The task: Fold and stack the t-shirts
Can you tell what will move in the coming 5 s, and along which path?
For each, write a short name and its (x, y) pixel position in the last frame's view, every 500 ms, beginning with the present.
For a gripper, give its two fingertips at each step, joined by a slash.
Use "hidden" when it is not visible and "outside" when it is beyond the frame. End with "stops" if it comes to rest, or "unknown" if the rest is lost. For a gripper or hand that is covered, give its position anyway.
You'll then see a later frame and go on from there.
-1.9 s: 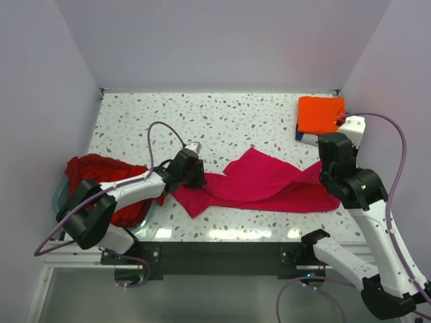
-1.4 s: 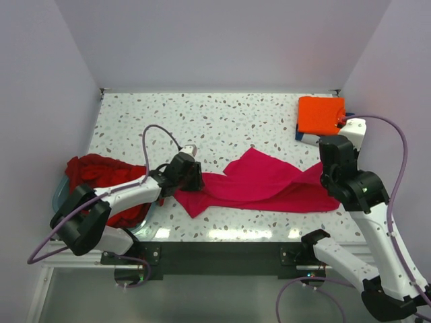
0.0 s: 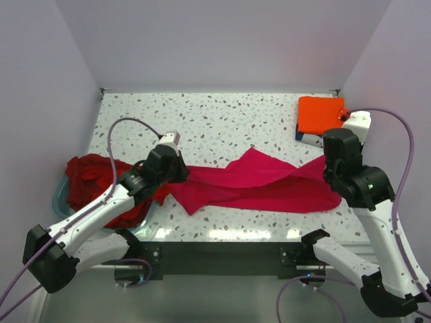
magenta t-shirt: (257, 185) (257, 185) (257, 184) (257, 184) (257, 184) (257, 184) (257, 184) (254, 172) (257, 140) (281, 164) (265, 157)
robot's left gripper: (188, 171)/(189, 171) (166, 142)/(167, 142) (177, 190)/(177, 190) (183, 202)/(184, 202) (182, 208)/(191, 207) (183, 208)/(186, 208) (184, 208)/(184, 208) (177, 132)/(177, 132) (143, 97)/(143, 97) (120, 109)/(120, 109) (159, 102)/(159, 102)
robot's right gripper: (345, 150)/(345, 150) (348, 120)/(348, 120) (338, 148)/(338, 148) (334, 157)/(334, 157) (334, 157)/(334, 157) (335, 158)/(335, 158) (335, 157)/(335, 157) (343, 119)/(343, 119) outside outside (417, 95)/(417, 95)

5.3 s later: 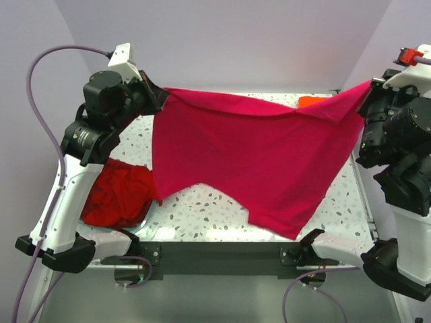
magenta t-shirt: (254, 153) (268, 156) (281, 168) (261, 167) (241, 165) (236, 165) (236, 165) (236, 165) (236, 165) (239, 164) (241, 164)
robot's left gripper: (168, 91)/(168, 91) (149, 88)/(149, 88) (150, 107)/(150, 107) (171, 112)/(171, 112) (149, 111)/(167, 101) (176, 130)/(197, 126) (173, 161)/(194, 158) (169, 170)/(190, 168) (167, 177)/(188, 174) (169, 178)/(190, 176) (174, 185)/(194, 184)
robot's right gripper: (386, 79)/(386, 79) outside outside (374, 60)/(374, 60) (262, 62)/(286, 61) (270, 113)/(295, 113) (256, 151)/(277, 151) (253, 164)/(273, 164) (260, 168)/(280, 169) (272, 163)/(292, 166) (278, 156)/(298, 160)

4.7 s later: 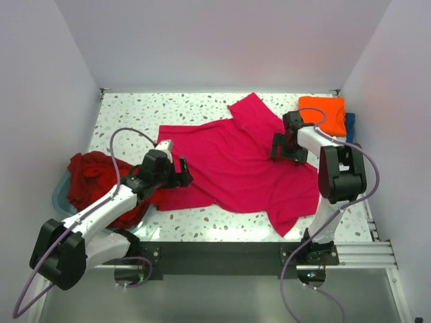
robot's left gripper: (172, 181)/(192, 179) (171, 186)/(192, 184) (165, 188)/(187, 185) (166, 186)/(188, 183) (172, 183)/(194, 182) (184, 194)/(206, 196) (178, 209)/(198, 208) (177, 220)/(196, 218) (179, 220)/(190, 219) (182, 217)/(182, 217) (167, 187)/(167, 187)
robot's right gripper: (276, 161)/(296, 164) (276, 148)/(297, 152) (248, 164)/(269, 164) (249, 176)/(270, 175) (251, 177)/(272, 177) (262, 171)/(283, 173) (266, 169)/(287, 172) (264, 170)/(285, 172) (264, 170)/(284, 173) (265, 169)/(286, 172) (271, 182)/(294, 185)

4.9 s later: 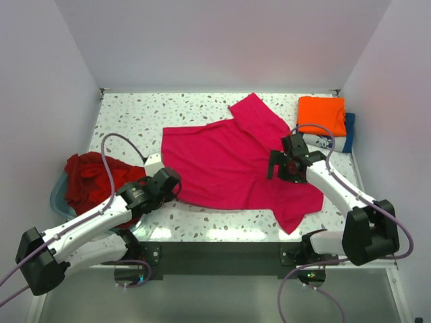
magenta t-shirt: (242, 162) (241, 162) (238, 157) (237, 154) (237, 154) (237, 154) (237, 154) (238, 157) (238, 158) stops
robot's left gripper: (169, 191)/(169, 191) (159, 186)/(159, 186) (158, 185)/(158, 185) (158, 184)/(158, 184) (161, 183)/(161, 183) (163, 182)/(163, 182) (163, 181)/(163, 181) (164, 179)/(164, 179) stops
robot's right gripper: (270, 178)/(292, 181) (272, 194)/(294, 197) (261, 179)/(282, 181) (259, 158)/(281, 160) (272, 194)/(289, 197) (267, 200)/(280, 204) (272, 200)/(272, 200) (276, 214)/(276, 214) (273, 218)/(273, 218) (255, 223)/(270, 223) (266, 204)/(286, 208)

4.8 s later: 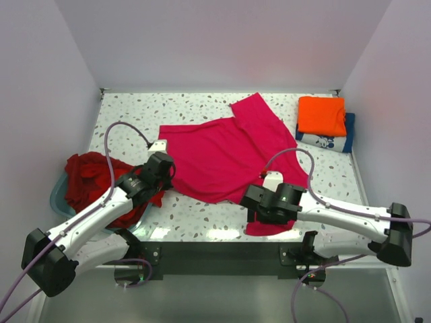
robot's left gripper: (167, 179)/(167, 179) (167, 179)/(167, 179) (167, 180)/(167, 180) (165, 179)/(165, 179) (165, 179)/(165, 179) (166, 178)/(166, 178) (166, 178)/(166, 178) (166, 178)/(166, 178) (166, 180)/(166, 180) (165, 181)/(165, 181) (165, 190)/(165, 190)
robot's right gripper: (254, 217)/(274, 218) (270, 202)/(290, 208) (268, 193)/(287, 199) (261, 171)/(280, 175) (276, 174)/(298, 180) (278, 198)/(298, 205) (277, 208)/(295, 215) (282, 209)/(287, 211) (291, 192)/(291, 192) (312, 189)/(312, 189) (327, 186)/(327, 186)

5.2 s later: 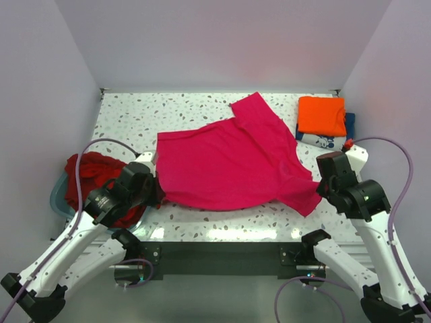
magenta t-shirt: (238, 161) (237, 163) (236, 165) (236, 163) (236, 156) (237, 153) (237, 153) (237, 153) (237, 153) (239, 154) (246, 159)
robot's left gripper: (165, 194)/(165, 194) (165, 200)/(165, 200) (166, 202)/(166, 202) (169, 191)/(169, 191) (166, 173)/(166, 173) (159, 169)/(159, 169) (149, 172)/(162, 170) (167, 164)/(188, 165) (175, 185)/(195, 187) (175, 191)/(194, 192) (180, 193)/(199, 196)
robot's right gripper: (328, 187)/(328, 187) (329, 185)/(329, 185) (322, 183)/(322, 183) (305, 165)/(305, 165) (296, 147)/(296, 147) (291, 139)/(291, 139) (283, 138)/(302, 139) (304, 168)/(324, 175) (301, 171)/(320, 179) (311, 178)/(314, 180) (333, 184)/(333, 184)

